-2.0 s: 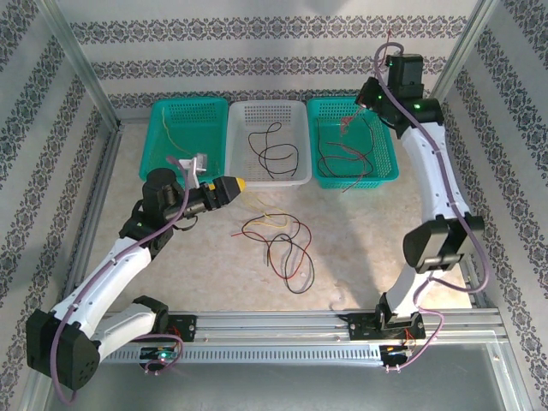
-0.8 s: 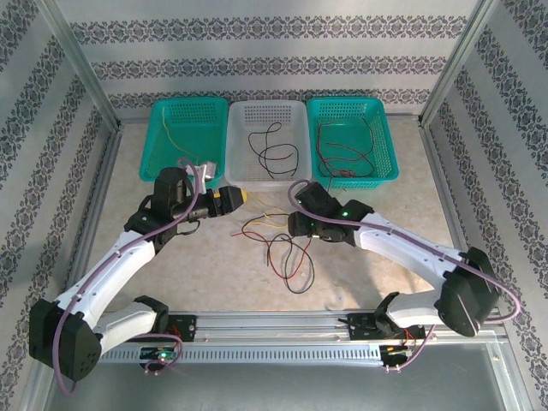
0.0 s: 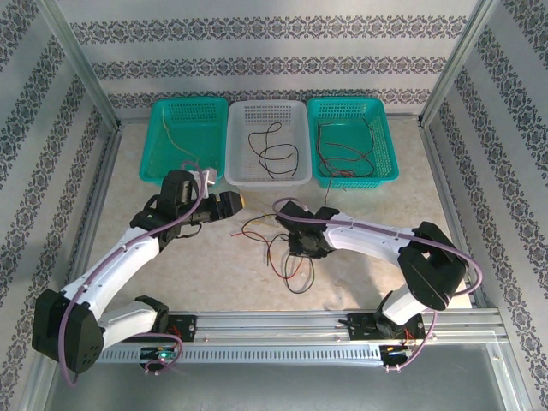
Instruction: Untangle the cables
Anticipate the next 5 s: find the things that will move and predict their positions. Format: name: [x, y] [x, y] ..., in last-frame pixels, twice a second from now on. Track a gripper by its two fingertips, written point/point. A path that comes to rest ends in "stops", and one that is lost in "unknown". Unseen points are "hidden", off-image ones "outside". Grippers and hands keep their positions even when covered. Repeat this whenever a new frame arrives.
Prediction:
yellow cable: [265, 214] [265, 214] [265, 214] [262, 207] [250, 179] [249, 185] [251, 190] [248, 189] [237, 174] [210, 139] [188, 111]
black cable: [271, 229] [271, 229] [271, 229] [267, 223] [255, 203] [263, 222] [273, 225] stops
robot's left gripper: [230, 206]/[243, 202] [228, 209]/[242, 206] [224, 207]/[238, 204] [225, 208]/[239, 204] [234, 196]/[246, 189] [222, 187]/[234, 179] [232, 187]/[239, 180] [238, 182]/[239, 180] [235, 175]/[235, 175] [200, 133]/[200, 133] [164, 99]/[164, 99]
robot's right gripper: [298, 249]/[309, 251] [282, 214]/[292, 214] [259, 210]/[268, 209] [267, 204]/[267, 204] [262, 176]/[263, 176] [261, 187]/[262, 187] [262, 195]/[262, 195] [258, 194]/[259, 194] [270, 201]/[270, 201] [282, 207]/[298, 206] [297, 216]/[314, 216]

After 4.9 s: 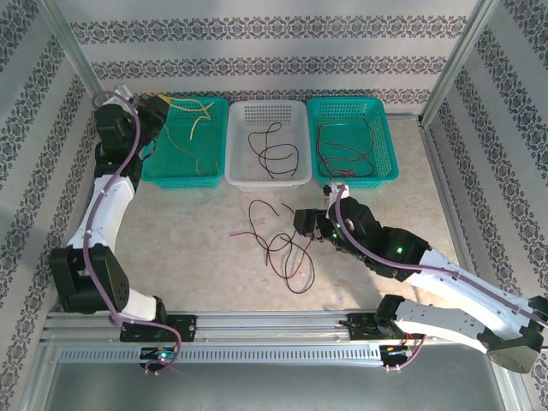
yellow cable: [188, 110] [186, 115] [188, 141] [188, 151] stops
black cable: [273, 225] [273, 225] [273, 225] [273, 225] [273, 225] [273, 225] [273, 225] [268, 229] [273, 209] [278, 184] [281, 179]
robot's left gripper: [165, 100]/[165, 99] [165, 108]/[165, 108] [164, 116]/[173, 107] [174, 134]/[187, 124] [211, 170]/[227, 170] [211, 182]/[227, 182] [212, 185]/[227, 184] [215, 187]/[230, 186] [240, 194]/[253, 196] [279, 196]/[291, 208] [295, 207]/[297, 209]
robot's right gripper: [296, 213]/[313, 213] [297, 219]/[314, 218] [296, 220]/[314, 219] [292, 218]/[310, 217] [302, 237]/[317, 238] [293, 236]/[305, 240] [286, 237]/[293, 239] [287, 236]/[287, 236] [289, 202]/[289, 202] [291, 170]/[291, 170] [298, 163]/[298, 163]

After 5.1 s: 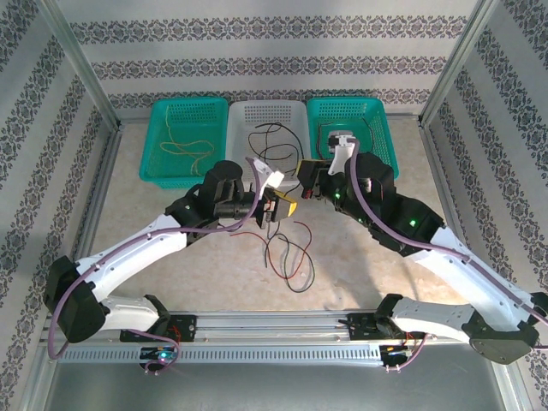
black cable: [282, 179] [293, 177] [276, 183] [271, 171] [274, 169] [278, 168] [256, 156] [257, 153] [263, 152] [270, 152] [270, 152]
robot's left gripper: [295, 204]/[296, 205] [294, 194]/[294, 194] [285, 179]/[285, 179] [279, 164]/[279, 164] [287, 161]/[287, 161] [286, 164]/[286, 164] [271, 150]/[272, 150] [276, 120]/[276, 120] [260, 106]/[276, 106] [252, 117]/[271, 117] [231, 167]/[249, 170]
robot's right gripper: [299, 163]/[300, 163] [310, 169]/[311, 169] [311, 176]/[325, 181] [293, 198]/[310, 203] [275, 195]/[290, 198] [285, 190]/[288, 191] [287, 198]/[298, 204] [326, 212]/[341, 218] [328, 221]/[344, 226] [320, 219]/[336, 222] [311, 222]/[327, 225]

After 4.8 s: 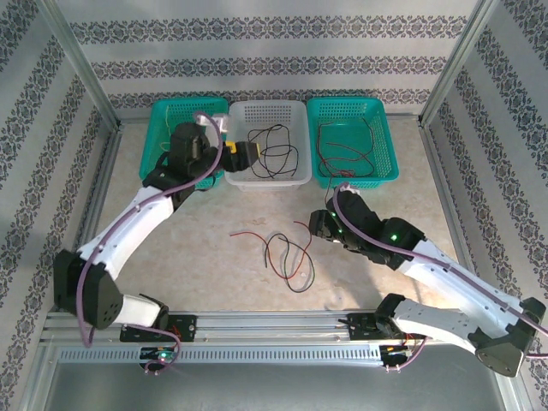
red cable: [278, 248] [278, 248] [278, 248] [283, 228] [288, 208] [291, 189] [291, 169] [288, 167] [289, 167] [294, 167] [299, 167]
black cable: [290, 261] [290, 261] [290, 261] [286, 250] [282, 239] [275, 228] [265, 217] [259, 220] stops
robot's left gripper: [239, 145]/[257, 147] [227, 188]/[243, 188] [224, 197]/[239, 198] [226, 196]/[241, 196] [234, 184]/[248, 185] [255, 181]/[262, 189] [281, 199]/[287, 212] [289, 203]/[294, 214] [290, 200]/[291, 200] [288, 191]/[288, 192] [281, 192]/[292, 201]
robot's right gripper: [315, 219]/[331, 222] [307, 241]/[321, 243] [298, 257]/[308, 258] [301, 257]/[301, 257] [301, 218]/[302, 218] [309, 186]/[310, 186] [306, 169]/[307, 169] [299, 170]/[299, 170] [300, 168]/[300, 168] [306, 177]/[307, 177] [316, 152]/[316, 152]

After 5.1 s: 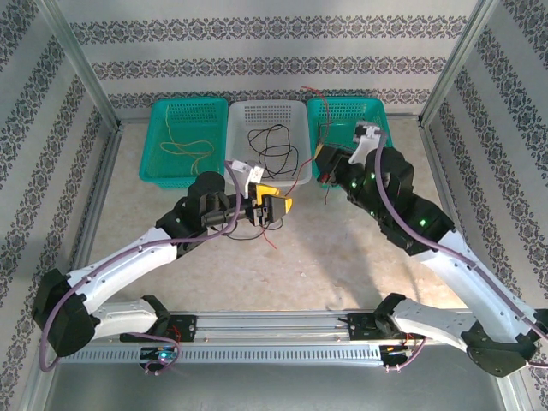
red cable: [300, 167] [352, 116] [367, 113] [354, 137] [347, 143] stops
black cable: [256, 223] [256, 223] [256, 223] [256, 223] [256, 223] [256, 223] [256, 223] [255, 232] [260, 222] [269, 210] [274, 191]
robot's left gripper: [279, 192]/[291, 201] [249, 191]/[268, 200] [248, 199]/[268, 205] [241, 199]/[262, 204] [230, 200]/[251, 201] [222, 213]/[237, 212] [213, 215]/[228, 213] [210, 215]/[226, 213] [219, 214]/[234, 212] [262, 206]/[273, 212] [280, 206]/[288, 212]
robot's right gripper: [319, 147]/[320, 147] [369, 102]/[370, 103] [394, 79]/[395, 79] [378, 87]/[383, 90] [339, 108]/[355, 114] [270, 207]/[284, 207] [265, 219]/[278, 220] [267, 225]/[271, 225] [268, 212]/[269, 212] [277, 170]/[277, 170] [285, 149]/[285, 149]

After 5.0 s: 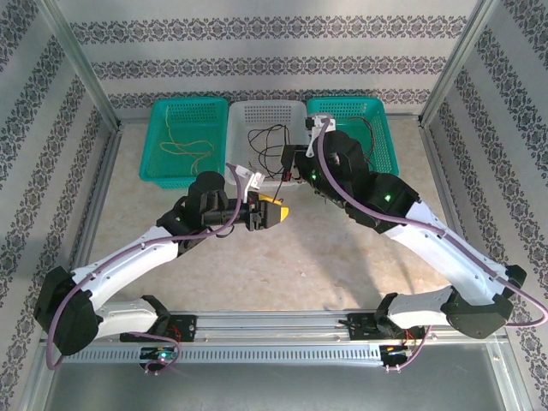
black cable: [274, 190] [269, 198] [266, 176] [257, 168] [244, 152] [242, 137] [250, 127] [259, 157] [260, 161] stops
robot's left gripper: [281, 205]/[288, 211] [289, 197]/[289, 198] [289, 163]/[290, 163] [290, 152]/[290, 152] [268, 144]/[268, 145] [267, 108]/[267, 108] [273, 91]/[273, 91] [265, 109]/[284, 109] [216, 122]/[248, 124] [141, 201]/[172, 197] [153, 192]/[183, 189]
robot's right gripper: [285, 149]/[286, 149] [289, 146]/[298, 147] [270, 188]/[291, 182] [256, 182]/[265, 178] [251, 179]/[253, 177] [294, 201]/[314, 200] [333, 209]/[355, 211] [340, 207]/[363, 209] [357, 190]/[392, 196] [384, 192]/[415, 206] [374, 198]/[404, 205]

